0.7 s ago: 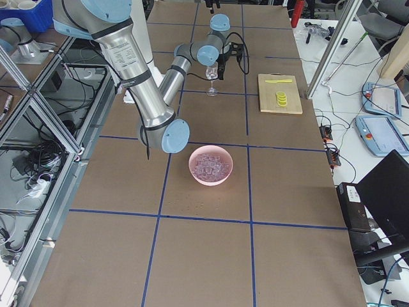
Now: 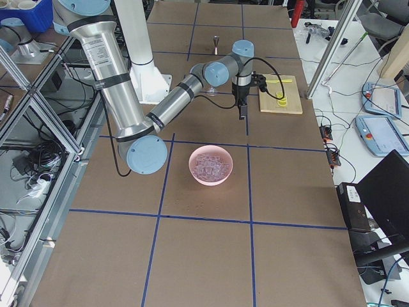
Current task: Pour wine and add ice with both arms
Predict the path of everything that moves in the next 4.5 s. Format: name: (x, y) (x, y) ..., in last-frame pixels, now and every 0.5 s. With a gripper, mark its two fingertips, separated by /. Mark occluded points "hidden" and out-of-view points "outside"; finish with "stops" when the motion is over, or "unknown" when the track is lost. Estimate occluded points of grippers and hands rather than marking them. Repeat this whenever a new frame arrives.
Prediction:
robot's right gripper: (237, 106)/(241, 119) (250, 147)/(258, 164) (251, 171)/(258, 190) (244, 185)/(248, 207) (235, 195)/(237, 218) (234, 198)/(235, 222) (237, 199)/(239, 223) (239, 197)/(241, 222) stops

